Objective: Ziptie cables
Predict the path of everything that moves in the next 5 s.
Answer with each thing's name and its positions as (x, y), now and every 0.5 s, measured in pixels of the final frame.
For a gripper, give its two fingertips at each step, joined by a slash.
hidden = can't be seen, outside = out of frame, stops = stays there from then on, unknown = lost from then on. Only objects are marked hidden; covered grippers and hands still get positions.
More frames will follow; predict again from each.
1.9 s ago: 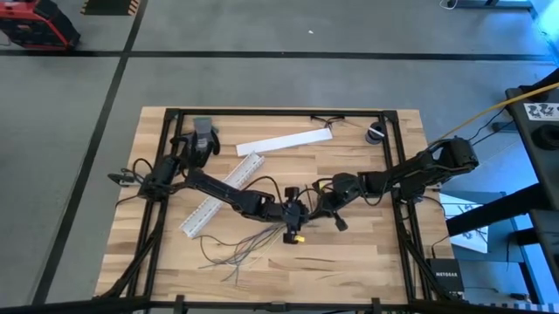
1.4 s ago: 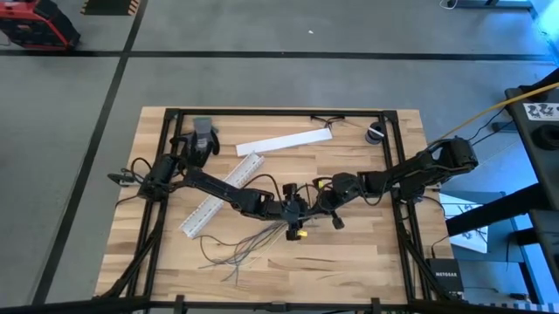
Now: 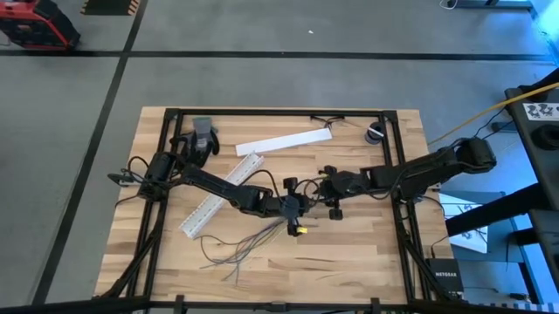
robot's left gripper: (311, 204)/(311, 204) (312, 197)/(312, 197) (313, 196)/(313, 196) (312, 194)/(312, 194) (312, 193)/(312, 193) (308, 190)/(309, 192) (286, 200)/(287, 209) (299, 200)/(300, 207) (308, 198)/(308, 205) (311, 199)/(311, 204) (309, 193)/(309, 193)

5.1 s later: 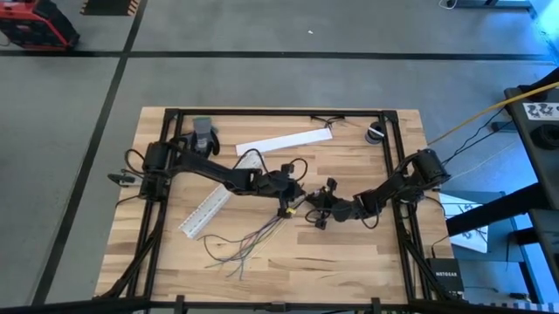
bundle of thin wires: (255, 236) (254, 236) (252, 238) (252, 238) (252, 238) (252, 238) (252, 238) (252, 238) (252, 239) (248, 241) (241, 241)
black zip tie: (304, 190) (301, 185) (295, 183) (286, 186) (286, 187) (290, 183) (295, 178) (295, 176) (295, 177) (288, 180) (271, 178)
white slotted cable duct: (222, 195) (222, 195) (222, 195) (222, 195) (222, 195) (222, 195) (222, 195) (222, 195) (232, 200) (239, 203) (239, 203)
robot's left gripper: (305, 190)/(305, 190) (301, 181)/(301, 182) (277, 185)/(277, 193) (282, 203)/(283, 211) (290, 204)/(291, 211) (289, 206)/(290, 213) (248, 190)/(251, 195) (231, 181)/(233, 184) (253, 193)/(254, 195) (268, 191)/(269, 193) (267, 192)/(267, 194)
robot's right gripper: (308, 201)/(308, 201) (305, 202)/(305, 202) (301, 202)/(301, 201) (299, 206)/(301, 196) (317, 205)/(318, 193) (307, 204)/(307, 194) (303, 203)/(302, 196) (303, 201)/(303, 200) (304, 204)/(304, 203) (306, 214)/(306, 214) (289, 208)/(289, 208)

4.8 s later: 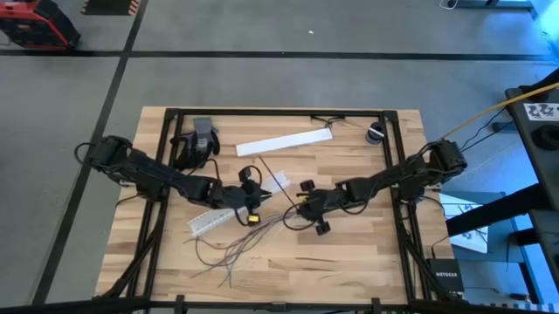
bundle of thin wires: (244, 243) (236, 237) (236, 236) (236, 234) (236, 232) (236, 231) (235, 230) (229, 225) (229, 217) (230, 214) (229, 212)
black zip tie: (278, 183) (260, 170) (262, 167) (263, 165) (264, 163) (265, 163) (266, 163) (264, 158) (264, 152) stops
robot's left gripper: (272, 194)/(272, 195) (262, 195)/(263, 198) (262, 192)/(265, 205) (267, 194)/(270, 207) (270, 192)/(273, 204) (273, 204)/(275, 216) (261, 215)/(261, 217) (235, 216)/(235, 216) (217, 214)/(217, 214) stops
robot's right gripper: (298, 212)/(298, 212) (281, 198)/(280, 197) (283, 192)/(283, 192) (283, 192)/(283, 191) (283, 194)/(283, 193) (284, 194)/(284, 193) (286, 192)/(286, 191) (282, 188)/(282, 187) (278, 180)/(278, 180) (280, 174)/(280, 174) (278, 180)/(278, 180)

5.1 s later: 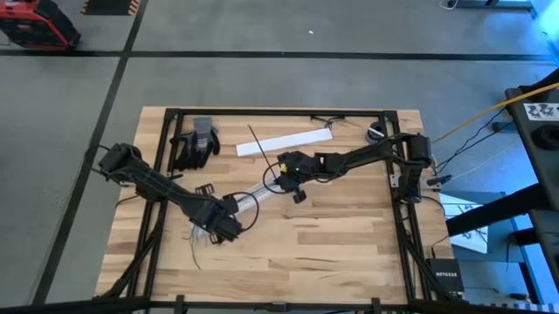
black zip tie: (262, 153) (261, 153) (267, 152) (271, 162) (273, 171) (271, 172) (270, 172) (270, 172) (270, 172) (270, 175) (272, 186)
white slotted cable duct: (239, 203) (239, 203) (240, 203) (242, 200) (244, 196) (245, 194) (245, 194) (245, 194) (245, 194) (245, 196) (245, 203)
flat white duct cover: (285, 142) (285, 142) (285, 142) (285, 142) (285, 142) (285, 142) (285, 142) (286, 142) (294, 146) (302, 162) (306, 180)
robot's left gripper: (214, 214)/(214, 214) (210, 221)/(211, 221) (203, 223)/(205, 231) (209, 221)/(211, 230) (212, 214)/(216, 225) (240, 187)/(245, 198) (248, 174)/(254, 184) (249, 177)/(255, 187) (250, 178)/(255, 188) (244, 183)/(249, 193) (215, 192)/(220, 202)
robot's right gripper: (278, 180)/(278, 180) (278, 181)/(277, 180) (280, 180)/(279, 175) (282, 180)/(279, 169) (283, 178)/(282, 167) (294, 164)/(294, 153) (301, 133)/(302, 123) (293, 144)/(292, 135) (306, 149)/(305, 140) (314, 170)/(316, 161) (315, 189)/(316, 179)

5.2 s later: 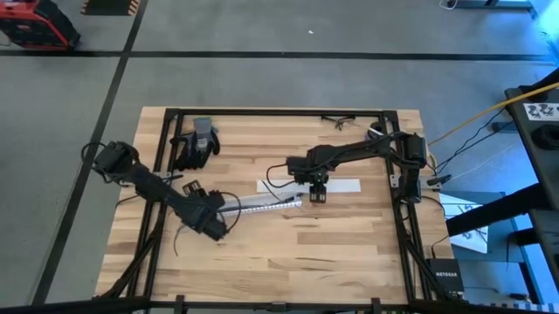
bundle of thin wires: (228, 212) (228, 212) (226, 216) (220, 223) (215, 230) stops
black zip tie: (273, 193) (274, 194) (271, 198) (263, 205) (255, 213) (255, 213) (255, 213) (255, 213) (255, 213) (257, 215) (259, 216)
white slotted cable duct: (245, 207) (246, 207) (244, 210) (237, 216) (230, 222) stops
flat white duct cover: (308, 186) (309, 185) (310, 184) (311, 181) (311, 179) (311, 179) (311, 179) (310, 179) (316, 176) (323, 161) (325, 153)
robot's left gripper: (205, 195)/(210, 205) (241, 188)/(245, 199) (250, 194)/(251, 205) (231, 203)/(231, 204) (219, 217)/(219, 218) (220, 212)/(221, 221) (220, 212)/(222, 221) (221, 212)/(223, 221) (224, 210)/(226, 219) (231, 202)/(233, 210) (238, 194)/(241, 205)
robot's right gripper: (319, 192)/(320, 182) (308, 185)/(309, 175) (310, 187)/(310, 177) (302, 185)/(302, 174) (295, 180)/(296, 170) (285, 178)/(287, 161) (276, 181)/(277, 168) (277, 184)/(278, 173) (280, 179)/(282, 168) (287, 171)/(288, 162) (300, 155)/(305, 145)

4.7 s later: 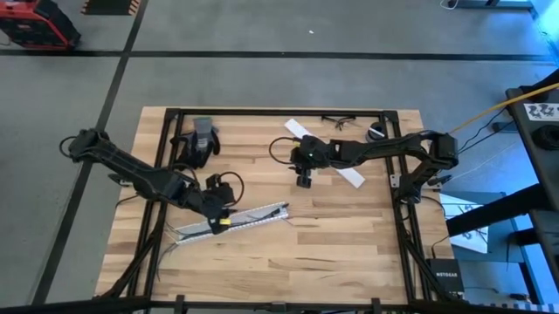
flat white duct cover: (325, 153) (325, 153) (326, 153) (329, 151) (327, 156) (330, 160) (330, 162) (324, 166) (322, 169) stops
robot's left gripper: (235, 202)/(237, 210) (241, 189)/(244, 202) (243, 186)/(247, 199) (243, 186)/(247, 199) (243, 186)/(247, 199) (257, 181)/(261, 195) (260, 180)/(264, 193) (261, 183)/(265, 196) (266, 190)/(268, 205) (281, 183)/(283, 200) (297, 195)/(299, 211)
robot's right gripper: (289, 167)/(290, 160) (306, 143)/(313, 131) (300, 139)/(306, 129) (302, 140)/(308, 129) (303, 156)/(303, 154) (302, 162)/(303, 153) (298, 158)/(300, 143) (295, 166)/(297, 152) (294, 177)/(295, 162) stops

